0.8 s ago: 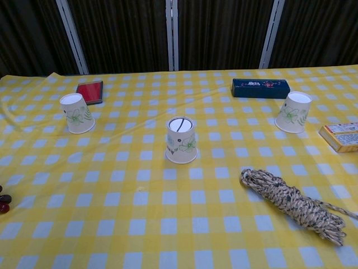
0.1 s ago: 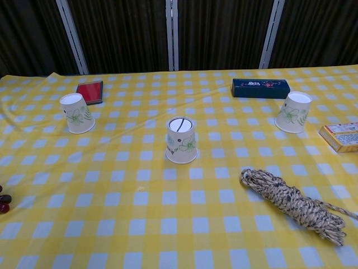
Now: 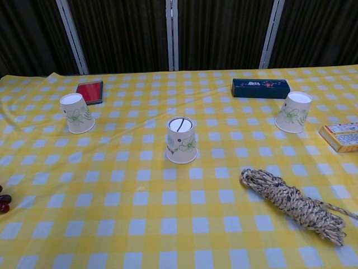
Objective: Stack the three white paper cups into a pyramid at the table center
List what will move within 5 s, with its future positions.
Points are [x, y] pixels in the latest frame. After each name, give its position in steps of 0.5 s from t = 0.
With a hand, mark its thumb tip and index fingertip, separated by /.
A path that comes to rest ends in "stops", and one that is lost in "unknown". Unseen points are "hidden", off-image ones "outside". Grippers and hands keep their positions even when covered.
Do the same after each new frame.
white floral paper cup: [78, 114] [78, 114] [78, 114] [78, 114] [79, 112] [108, 115] [141, 130] [152, 140] stops
left robot hand: outside [12, 99]/[26, 55] [32, 105]/[47, 73] [55, 111]/[71, 90] [66, 110]/[79, 92] [97, 111]/[111, 93] [129, 126]/[145, 107] [137, 136]/[159, 102] [79, 126]/[101, 75] [3, 110]/[20, 50] outside

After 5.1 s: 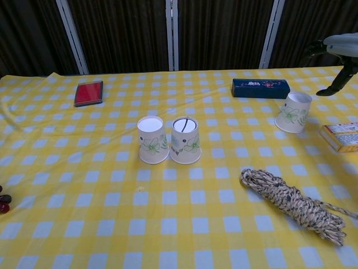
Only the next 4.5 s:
white floral paper cup: [293, 113] [293, 113] [293, 113] [279, 106] [220, 82] [163, 94] [167, 100] [171, 108] [173, 109] [174, 109]
right robot hand: [317, 94]/[301, 66] [315, 104]/[301, 80] [307, 110]/[295, 91] [290, 103]/[282, 85] [234, 78]/[222, 55] [174, 90]/[162, 65] [178, 96]/[167, 73] [182, 103]/[170, 81] [196, 94]/[179, 63] [271, 92]/[251, 45]

